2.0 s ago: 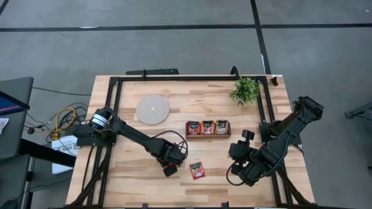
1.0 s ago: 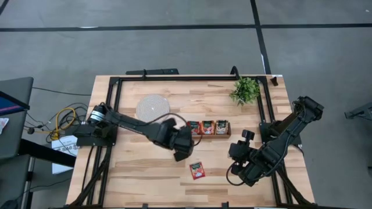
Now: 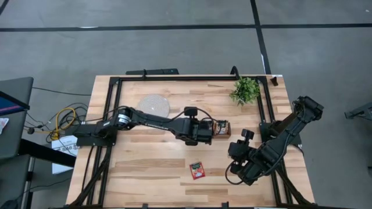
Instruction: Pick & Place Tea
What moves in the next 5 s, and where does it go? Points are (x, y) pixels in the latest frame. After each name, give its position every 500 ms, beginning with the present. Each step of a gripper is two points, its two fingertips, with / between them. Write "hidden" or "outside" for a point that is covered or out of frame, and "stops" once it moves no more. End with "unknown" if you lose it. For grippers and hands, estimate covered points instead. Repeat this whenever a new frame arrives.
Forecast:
robot's left gripper: (194, 121)/(194, 121) (195, 122)/(195, 122) (194, 122)/(194, 122) (194, 122)/(194, 123) (193, 120)/(193, 124) (195, 123)/(195, 128) (200, 130)/(200, 134) stops

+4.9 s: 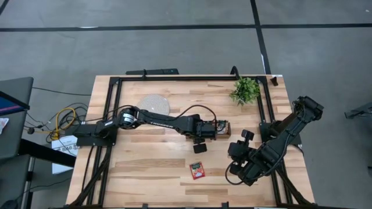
robot's left gripper: (200, 133)/(201, 137) (198, 129)/(199, 133) (194, 145)/(195, 149) (195, 162)/(196, 166) (197, 164)/(198, 168) (194, 163)/(195, 167) (192, 164)/(193, 167) (190, 163)/(190, 164) (186, 148)/(186, 148) (193, 133)/(193, 133) (193, 127)/(193, 127)

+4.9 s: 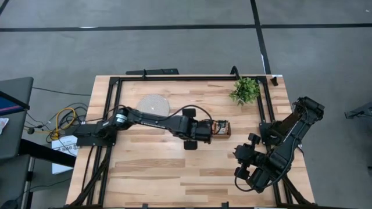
robot's left gripper: (193, 127)/(193, 127) (193, 127)/(193, 127) (193, 127)/(193, 127) (194, 125)/(193, 128) (183, 112)/(185, 118) (168, 106)/(171, 112) (148, 118)/(152, 123) (139, 112)/(142, 116) (141, 113)/(143, 116) (135, 108)/(137, 111) (140, 114)/(142, 117)
robot's right gripper: (234, 153)/(235, 149) (233, 153)/(234, 150) (233, 153)/(234, 150) (233, 154)/(234, 151) (233, 154)/(234, 151) (234, 150)/(235, 147) (240, 133)/(241, 129) (249, 123)/(249, 120) (249, 123)/(248, 120) (251, 116)/(250, 113) (244, 122)/(243, 119)

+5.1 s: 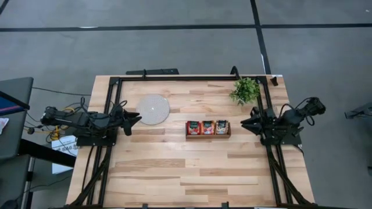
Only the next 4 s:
robot's right gripper: (242, 124)/(241, 122) (241, 132)/(240, 130) (238, 131)/(237, 128) (238, 133)/(236, 130) stops

